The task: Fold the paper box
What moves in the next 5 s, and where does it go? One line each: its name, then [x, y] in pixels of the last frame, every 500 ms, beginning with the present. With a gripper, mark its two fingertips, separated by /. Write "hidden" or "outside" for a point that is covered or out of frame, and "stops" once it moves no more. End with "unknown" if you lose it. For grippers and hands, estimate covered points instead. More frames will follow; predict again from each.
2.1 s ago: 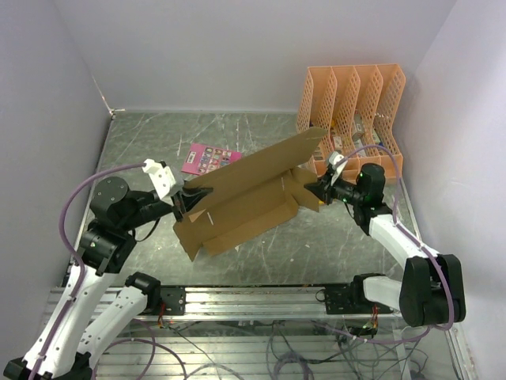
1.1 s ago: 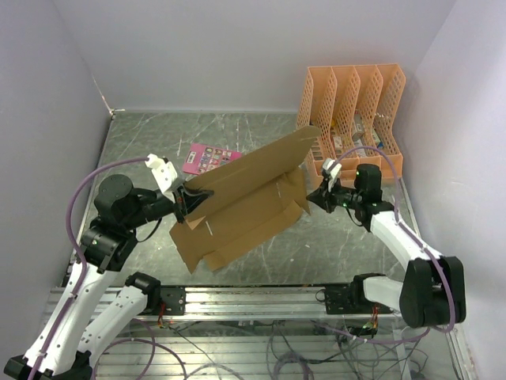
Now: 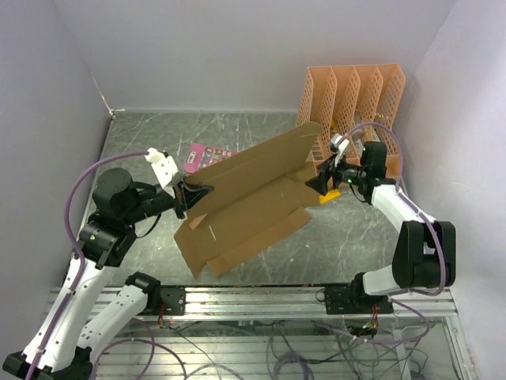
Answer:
brown cardboard box: [248, 197] [247, 197] [255, 173] [249, 191] [245, 198] [244, 200] [243, 200] [243, 201] [242, 201] [242, 203] [242, 208]
robot's left gripper: [214, 187]/[214, 187] [214, 186]/[214, 186] [222, 163]/[222, 163] [222, 184]/[222, 184] [222, 194]/[222, 194] [222, 194]/[222, 194] [221, 194]/[221, 194] [222, 193]/[222, 193] [222, 193]/[222, 193] [222, 193]/[222, 193] [223, 202]/[223, 202]
robot's right gripper: [306, 182]/[316, 167] [309, 178]/[310, 178] [312, 172]/[313, 171] [303, 186]/[304, 185] [295, 193]/[297, 189] [294, 207]/[294, 191] [297, 208]/[294, 192] [295, 205]/[294, 198] [292, 201]/[293, 193] [285, 196]/[291, 182] [285, 206]/[290, 193]

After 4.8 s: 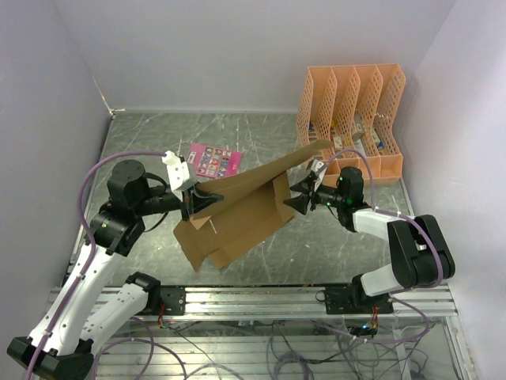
brown cardboard box: [243, 204] [242, 212] [242, 215] [244, 213] [246, 199] [246, 180] [249, 193] [251, 205] [253, 210] [250, 208] [251, 205]
robot's left gripper: [223, 198]/[223, 198] [222, 207]/[222, 207] [220, 216]/[220, 216] [222, 217]/[222, 217] [219, 208]/[219, 208] [211, 181]/[211, 181] [210, 178]/[210, 178] [211, 186]/[211, 186] stops
robot's right gripper: [284, 201]/[289, 188] [286, 205]/[291, 194] [286, 207]/[290, 198] [283, 204]/[287, 196] [285, 193]/[285, 192] [286, 176]/[287, 175] [293, 187]/[294, 186] [293, 201]/[295, 199] [299, 213]/[300, 212] [296, 214]/[301, 209] [286, 205]/[290, 200]

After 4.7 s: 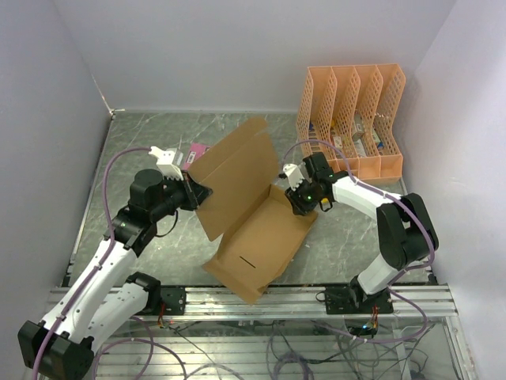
brown cardboard box: [249, 207] [252, 205] [254, 203] [253, 194] [251, 187] stops
robot's left gripper: [211, 190]/[211, 190] [213, 190]/[213, 190] [215, 185]/[215, 185] [206, 171]/[215, 172] [179, 192]/[191, 190] [191, 198]/[202, 197] [217, 203]/[232, 206] [213, 205]/[213, 205] [199, 208]/[199, 208] [221, 204]/[221, 204] [230, 206]/[230, 206]
robot's right gripper: [294, 213]/[298, 207] [288, 203]/[288, 202] [291, 201]/[292, 200] [301, 195]/[302, 194] stops

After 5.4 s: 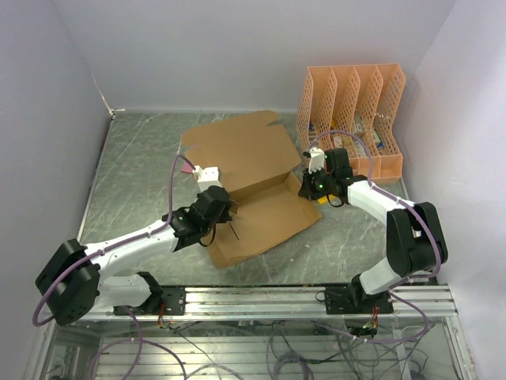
brown cardboard box: [251, 185] [251, 185] [252, 184] [252, 183] [252, 182] [253, 182] [255, 181] [256, 181] [260, 174] stops
robot's left gripper: [228, 205]/[228, 205] [227, 202]/[227, 202] [239, 242]/[239, 242] [242, 276]/[242, 276] [252, 249]/[252, 249] [255, 239]/[256, 239] [195, 241]/[211, 239] [201, 241]/[221, 237] [223, 219]/[223, 219] [243, 212]/[243, 212] [238, 214]/[253, 214]

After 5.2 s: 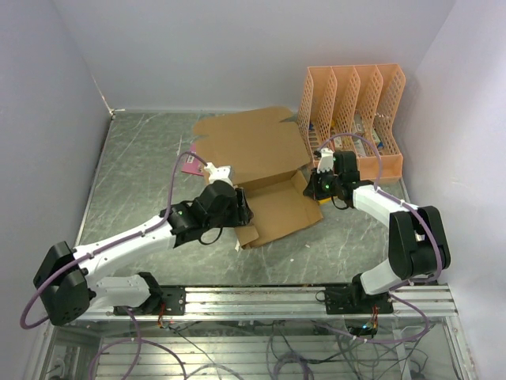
robot's left gripper: [237, 214]/[252, 213] [238, 214]/[238, 214] [229, 215]/[235, 215] [220, 219]/[228, 219] [212, 224]/[230, 225] [221, 215]/[236, 214] [227, 217]/[241, 215] [232, 220]/[248, 216] stops

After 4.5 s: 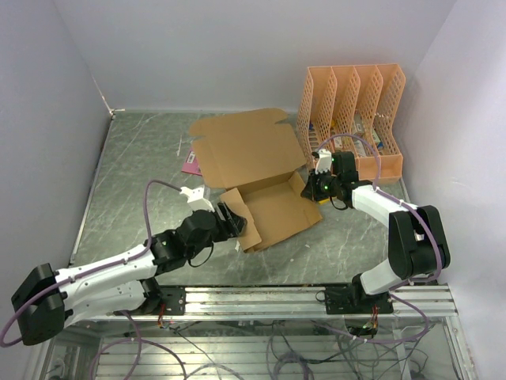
brown cardboard box: [256, 175] [254, 176] [251, 177] [249, 177] [246, 170] [241, 150] [241, 142] [241, 142] [240, 144] [251, 164] [256, 172]
robot's left gripper: [230, 222]/[245, 218] [230, 221]/[245, 218] [228, 223]/[242, 220] [227, 226]/[241, 224] [224, 223]/[241, 221] [221, 213]/[240, 213] [219, 206]/[236, 207] [217, 206]/[237, 205] [215, 204]/[236, 205] [224, 202]/[241, 207] [226, 202]/[242, 204]
robot's right gripper: [301, 194]/[302, 194] [299, 195]/[300, 195] [297, 195]/[299, 194] [297, 195]/[298, 195] [297, 187]/[299, 187] [296, 170]/[298, 169] [298, 162]/[300, 161] [300, 162]/[302, 161] [299, 156]/[300, 155] stops

